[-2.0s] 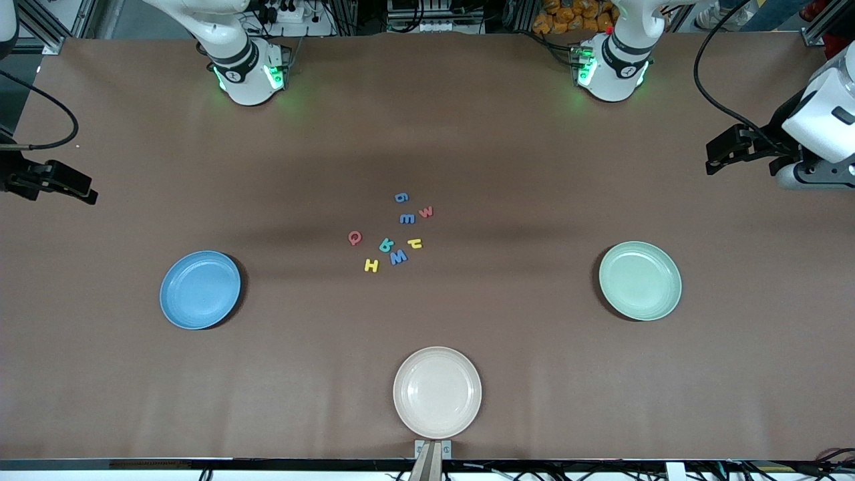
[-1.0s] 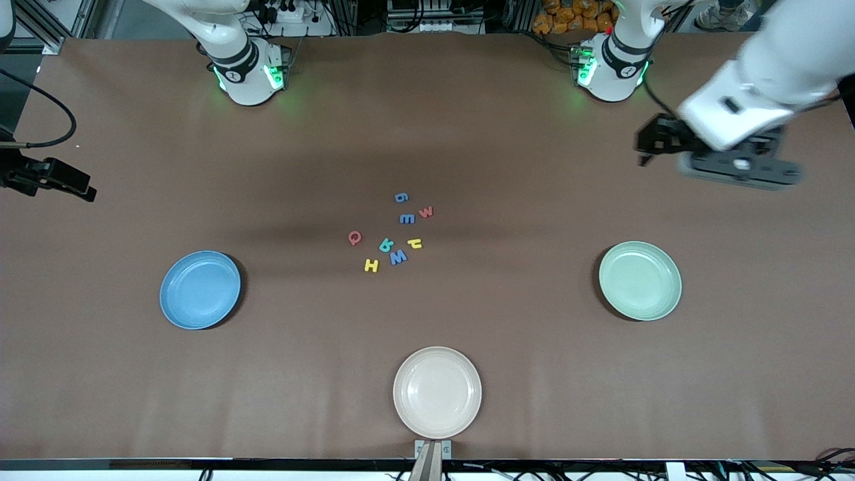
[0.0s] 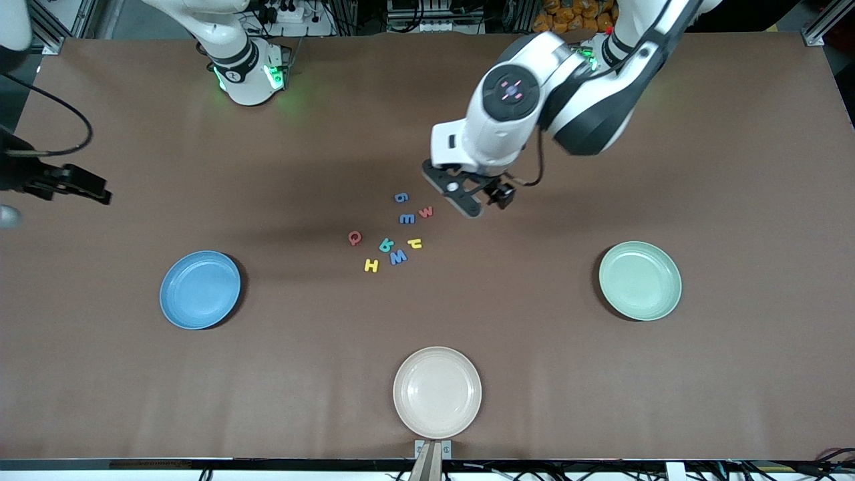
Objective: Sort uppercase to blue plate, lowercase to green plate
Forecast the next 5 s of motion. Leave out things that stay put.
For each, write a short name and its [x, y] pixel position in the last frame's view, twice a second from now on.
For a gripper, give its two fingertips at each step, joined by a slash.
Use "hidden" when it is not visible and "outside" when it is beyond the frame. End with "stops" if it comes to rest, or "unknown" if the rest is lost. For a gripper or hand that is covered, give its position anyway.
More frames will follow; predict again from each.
robot's left gripper: [457, 170]/[489, 200] [430, 179]/[454, 209] [427, 181]/[447, 209] [415, 186]/[435, 212] [416, 193]/[435, 219] [419, 201]/[435, 224] [421, 204]/[435, 225] [420, 204]/[431, 221] [425, 214]/[430, 222] [477, 252]/[484, 259] [579, 285]/[590, 290]
robot's right gripper: [58, 197]/[110, 200] [114, 217]/[164, 216] [159, 237]/[204, 234] [161, 239]/[203, 237] [178, 243]/[219, 241] [215, 255]/[253, 253] [278, 246]/[315, 251] [314, 239]/[347, 250] [325, 235]/[356, 246] [325, 235]/[357, 246] [338, 228]/[370, 236]

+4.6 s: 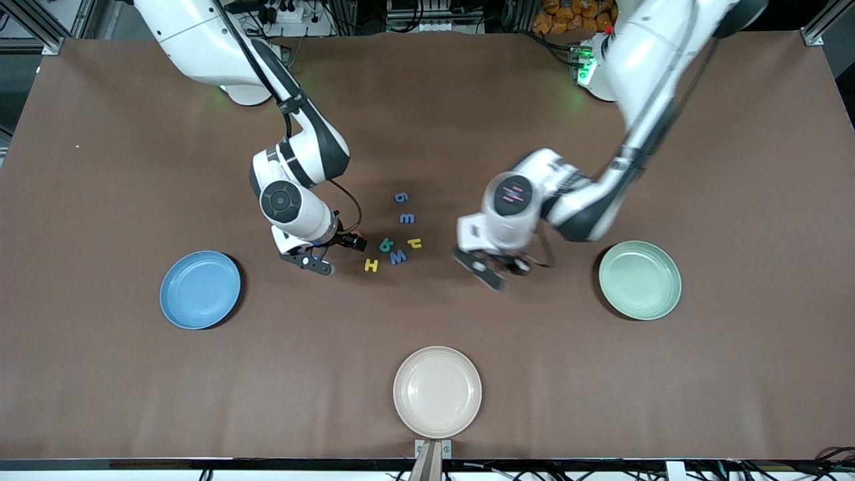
red uppercase letter Q: [354, 238] [354, 238] [354, 238] [354, 238] [354, 238] [354, 238] [294, 258] [230, 280] [185, 297] [189, 305] [190, 306]
robot's left gripper: [497, 261]/[505, 268] [595, 287]/[606, 291] [632, 274]/[643, 277] [638, 269]/[657, 273] [622, 276]/[660, 285] [621, 282]/[663, 292] [630, 272]/[676, 282] [623, 262]/[671, 272] [587, 251]/[633, 264] [555, 241]/[599, 258] [529, 234]/[570, 253]
robot's right gripper: [327, 235]/[358, 246] [338, 227]/[370, 235] [337, 231]/[369, 238] [338, 232]/[369, 239] [345, 236]/[364, 240] [349, 238]/[361, 241] [298, 261]/[310, 264] [217, 284]/[231, 284] [171, 296]/[197, 294] [174, 297]/[212, 293] [201, 297]/[239, 292]

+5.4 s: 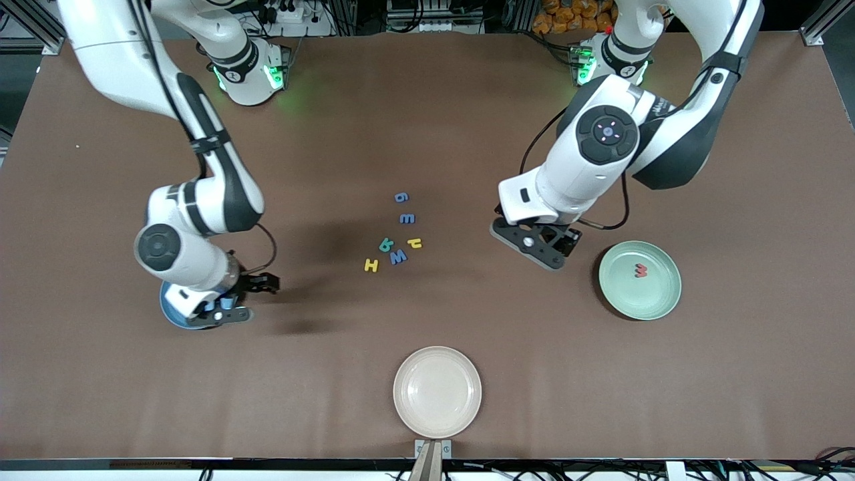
robot's left gripper: [507, 226]/[546, 250] [475, 222]/[508, 251] [470, 223]/[498, 254] [492, 237]/[521, 270] [497, 239]/[524, 273] [497, 239]/[524, 273] [493, 235]/[520, 270] [494, 233]/[521, 268] [493, 231]/[520, 267] [489, 228]/[517, 264] [478, 220]/[505, 257]
robot's right gripper: [235, 295]/[272, 290] [287, 284]/[323, 283] [317, 275]/[352, 277] [341, 268]/[375, 271] [355, 266]/[388, 269] [354, 266]/[387, 269] [354, 266]/[387, 269] [355, 266]/[385, 269] [364, 267]/[378, 268] [351, 273]/[363, 274] [284, 287]/[297, 287]

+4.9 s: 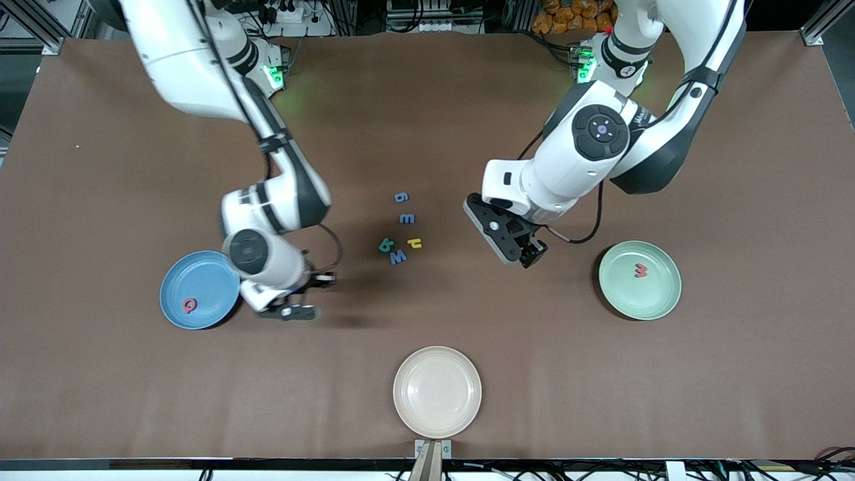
robot's left gripper: [482, 223]/[509, 259] [467, 213]/[491, 250] [427, 198]/[440, 235] [415, 218]/[426, 253] [408, 228]/[415, 261] [408, 225]/[414, 258] [410, 227]/[414, 256] [411, 226]/[415, 252] [410, 228]/[414, 252] [410, 230]/[414, 252] [410, 237]/[412, 249]
robot's right gripper: [307, 284]/[320, 284] [216, 296]/[229, 294] [179, 297]/[195, 294] [165, 299]/[204, 291] [168, 299]/[206, 291] stops

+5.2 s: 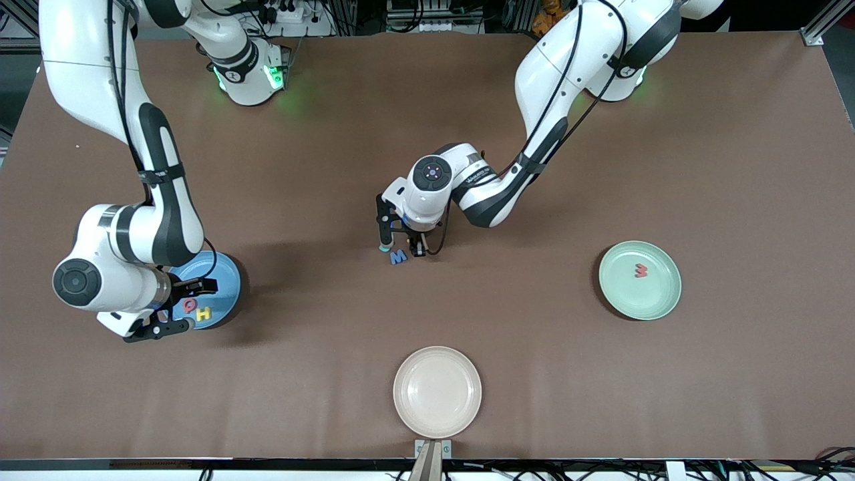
yellow lowercase letter k: [414, 243] hidden hidden hidden hidden [628, 275] [628, 275] [628, 275] hidden hidden hidden
robot's left gripper: [410, 239]/[411, 248] [408, 242]/[410, 251] [455, 261]/[458, 270] [557, 281]/[564, 290] [626, 278]/[634, 285] [635, 271]/[644, 278] [630, 272]/[661, 295] [636, 275]/[671, 301] [616, 262]/[656, 287] stops
robot's right gripper: [174, 298]/[212, 290] [192, 297]/[230, 290] [241, 293]/[278, 283] [307, 278]/[345, 271] [350, 278]/[385, 271] [379, 269]/[413, 264] [383, 268]/[417, 260] [384, 263]/[417, 255] stops

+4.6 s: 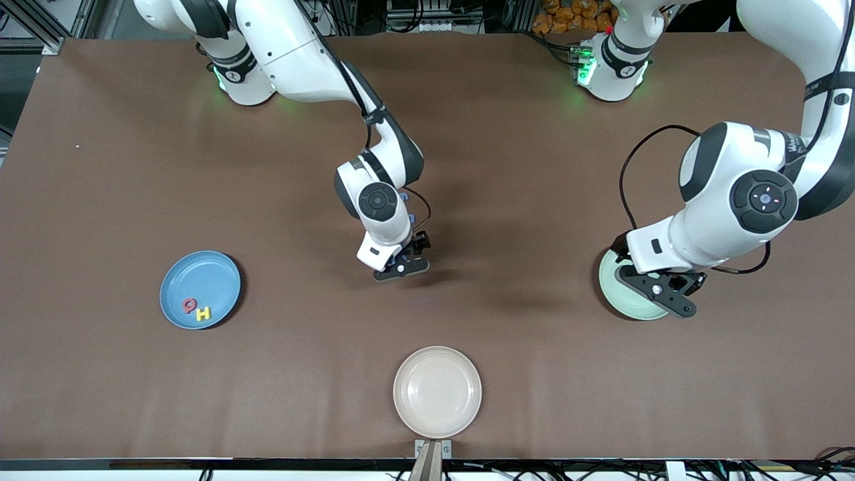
robot's left gripper: [619, 261]/[661, 286] [619, 260]/[661, 285] [614, 257]/[658, 280] [578, 247]/[622, 266] [509, 218]/[547, 242] [430, 202]/[454, 231] [407, 198]/[420, 229] [404, 199]/[410, 227] [404, 207]/[404, 232] stops
robot's right gripper: [386, 259]/[419, 250] [386, 258]/[418, 250] [395, 258]/[410, 254] [372, 275]/[388, 272] [282, 300]/[299, 297] [196, 308]/[214, 303] [187, 293]/[211, 285] [179, 293]/[215, 281] [184, 296]/[220, 283] [186, 297]/[222, 284] [198, 297]/[234, 284]

